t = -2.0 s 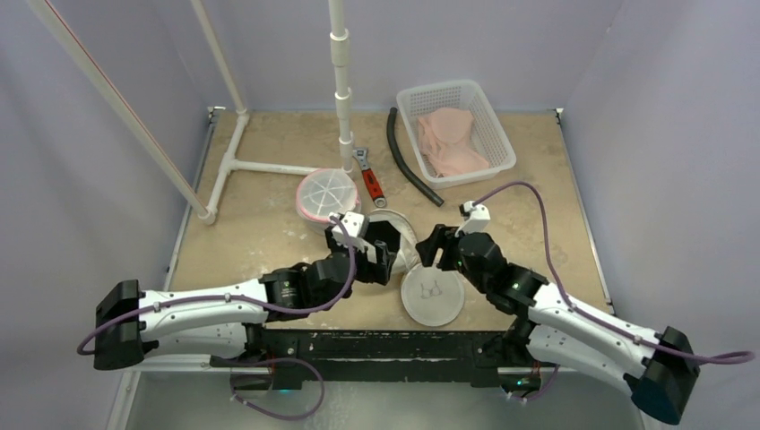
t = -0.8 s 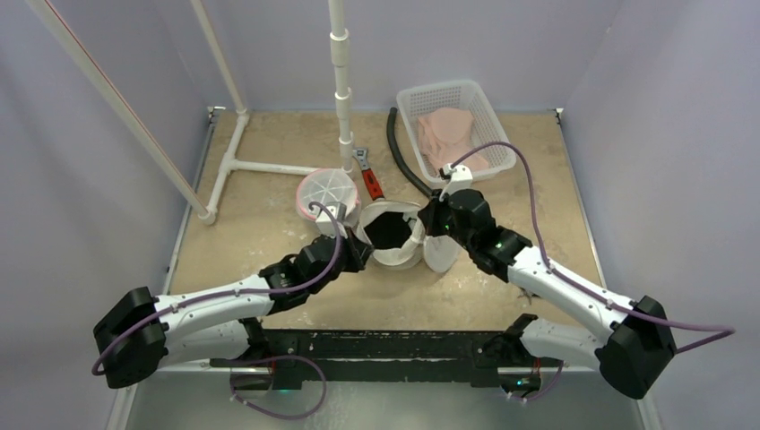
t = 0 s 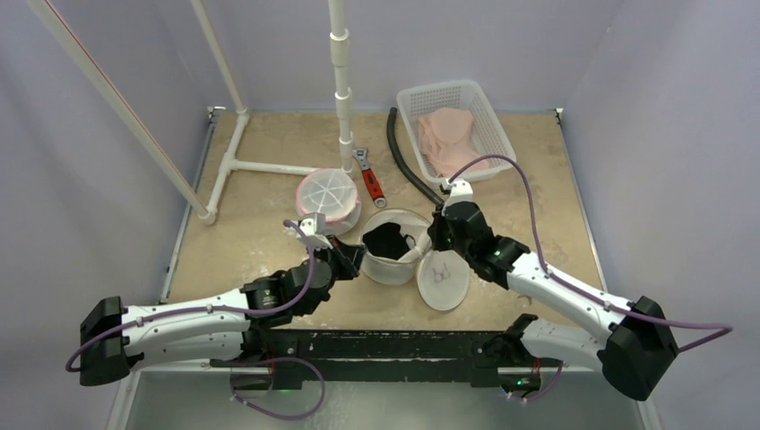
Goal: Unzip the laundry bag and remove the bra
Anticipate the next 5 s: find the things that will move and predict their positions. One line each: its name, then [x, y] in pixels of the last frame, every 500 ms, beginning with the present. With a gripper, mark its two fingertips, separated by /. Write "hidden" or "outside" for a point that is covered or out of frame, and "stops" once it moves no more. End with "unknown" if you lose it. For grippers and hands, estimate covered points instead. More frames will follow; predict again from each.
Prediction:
white mesh laundry bag with round lid: [414, 260] [418, 268] [417, 268] [415, 269] [414, 270] [414, 271] [415, 272] [416, 276] stops
black bra: [387, 241] [387, 246] [385, 246] [383, 247] [382, 248] [383, 249] [386, 253] [390, 262] [394, 269] [397, 268] [394, 261]
robot's left gripper: [364, 246]/[365, 246] [363, 260]/[364, 260] [361, 261]/[362, 261] [357, 264]/[358, 264] [357, 267]/[357, 267] [358, 269]/[359, 269] [358, 269]/[359, 269] [355, 269]/[356, 269] [352, 262]/[353, 261] [365, 262]/[366, 262] [368, 264]/[369, 263]
robot's right gripper: [430, 229]/[430, 229] [423, 232]/[443, 229] [378, 248]/[391, 241] [367, 254]/[389, 244] [369, 249]/[391, 241] [374, 249]/[383, 245] [387, 243]/[387, 243] [390, 245]/[390, 245] [397, 250]/[397, 250] [399, 258]/[413, 252] [381, 260]/[401, 249]

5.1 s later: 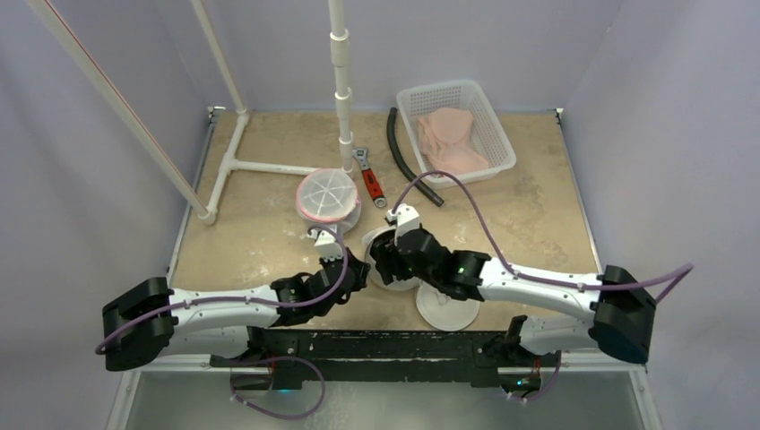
black bra: [393, 259] [395, 258] [398, 257] [398, 257] [393, 240] [407, 215] [403, 202] [402, 217] [405, 237] [402, 250] [387, 249]
robot's left gripper: [367, 264]/[368, 264] [365, 265]/[366, 265] [364, 266]/[365, 266] [364, 264]/[364, 264] [360, 263]/[361, 263] [354, 257]/[361, 257] [341, 212]/[362, 217] [369, 195]/[386, 230] [397, 217]/[404, 246] [380, 216]/[389, 251] [393, 226]/[401, 256]
robot's right gripper: [377, 265]/[400, 252] [384, 260]/[402, 250] [394, 250]/[399, 248] [397, 250]/[397, 250] [402, 231]/[402, 231] [420, 209]/[420, 209] [429, 195]/[429, 195] [430, 216]/[430, 216] [426, 232]/[426, 232] stops

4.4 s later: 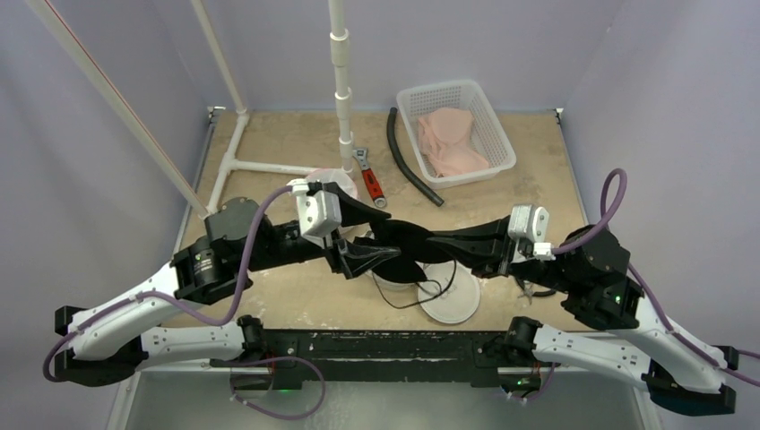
black bra: [405, 251] [390, 249] [374, 248] [351, 248] [365, 221] [381, 193] [383, 188] [371, 217] [377, 231] [378, 218] [392, 187]
robot's left gripper: [393, 218]/[400, 249] [383, 220]/[392, 253] [401, 237]/[402, 241] [358, 240]/[359, 241] [387, 200]/[388, 200] [412, 141]/[412, 141] [400, 166]/[401, 167] [382, 213]/[382, 215] [393, 228]/[393, 230] [394, 226]/[394, 227] [353, 196]/[360, 239]
robot's right gripper: [425, 232]/[425, 232] [425, 229]/[425, 229] [426, 229]/[426, 229] [402, 236]/[427, 203] [412, 209]/[440, 197] [438, 187]/[467, 191] [431, 219]/[454, 190] [423, 248]/[436, 198] [399, 243]/[404, 194] [381, 233]/[382, 210] [393, 217]/[395, 209]

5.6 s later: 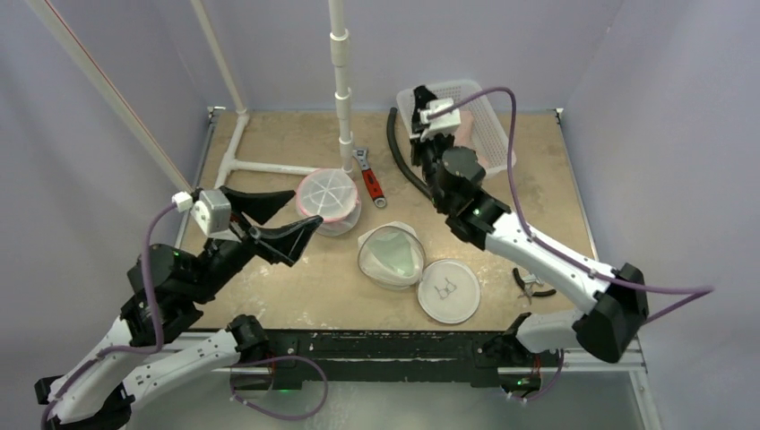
black bra: [426, 116] [453, 74] [459, 91] [463, 94] [458, 116] [454, 121] stops
robot's left gripper: [298, 190]/[321, 214] [278, 195]/[302, 198] [274, 202]/[301, 202] [278, 203]/[306, 204] [283, 206]/[311, 208] [292, 208]/[318, 210] [326, 229]/[351, 230] [348, 253]/[370, 255] [366, 259]/[372, 259] [364, 265]/[365, 265] [361, 276]/[361, 276]
robot's right gripper: [416, 122]/[422, 120] [436, 73]/[441, 73] [447, 89]/[451, 88] [452, 86]/[457, 85] [434, 110]/[455, 104] [423, 72]/[453, 70] [408, 125]/[429, 122] [379, 244]/[387, 236] [390, 249]/[396, 246] [384, 256]/[398, 250] [375, 260]/[394, 251]

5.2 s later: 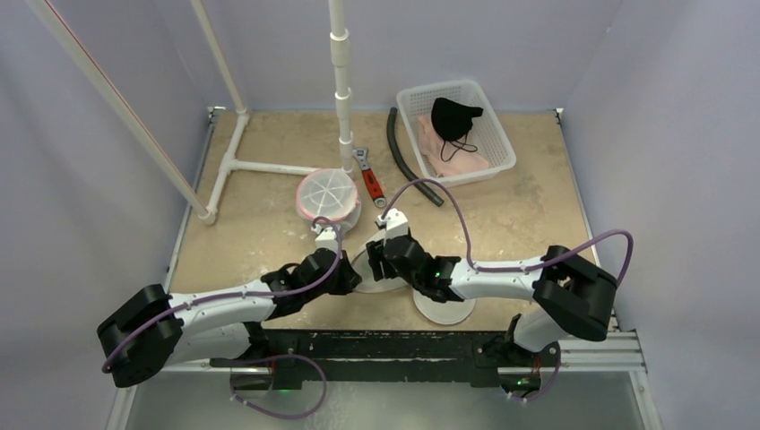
pale green bra: [381, 263] [381, 264] [380, 266] [380, 266] [380, 266] [380, 266] [379, 274] [386, 245] [394, 215] [400, 188] [394, 184]
robot's left gripper: [359, 278]/[360, 278] [358, 279]/[359, 279] [356, 280]/[357, 280] [356, 280]/[357, 280] [357, 279]/[357, 279] [357, 276]/[358, 276] [357, 256]/[358, 256] [354, 257]/[355, 257] [340, 241]/[358, 240] [348, 200]/[368, 212] [382, 198]/[406, 219]
robot's right gripper: [369, 261]/[390, 251] [368, 267]/[384, 257] [370, 259]/[385, 251] [366, 268]/[382, 258] [381, 256]/[381, 256] [377, 259]/[377, 259] [379, 274]/[379, 274] [385, 251]/[386, 251] [406, 201]/[406, 201] [408, 180]/[409, 180] [399, 174]/[399, 174]

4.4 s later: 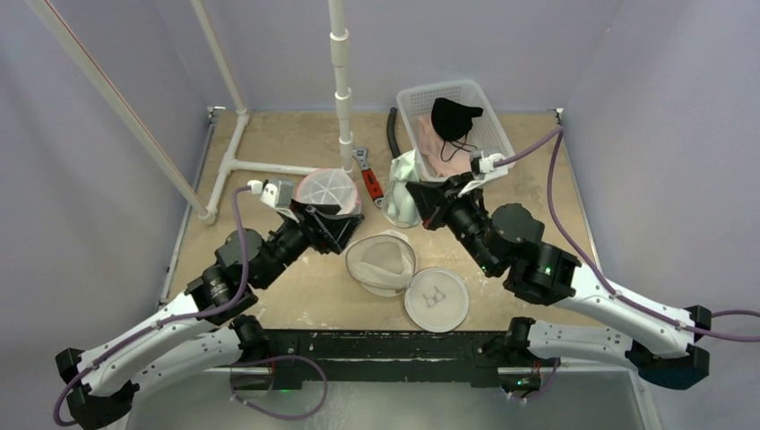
pale green bra: [401, 189] [394, 184] [392, 184] [398, 188] [358, 165] [378, 206] [382, 224] [397, 215] [417, 159] [440, 117] [450, 112]
robot's left gripper: [343, 205]/[363, 215] [380, 196]/[403, 216] [378, 193]/[406, 209] [385, 195]/[387, 196] [346, 175]/[347, 176] [361, 207]/[363, 209] [368, 219]/[369, 221] [381, 220]/[382, 222] [335, 192]/[355, 222] [295, 203]/[320, 218] [308, 215]/[333, 222]
robot's right gripper: [410, 181]/[410, 181] [399, 174]/[400, 174] [393, 172]/[393, 172] [389, 171]/[391, 172] [402, 177]/[434, 170] [413, 196]/[435, 167] [402, 238]/[406, 199] [393, 220]/[394, 212] [411, 164]/[411, 163] [456, 117]/[456, 117] [458, 120]/[458, 120]

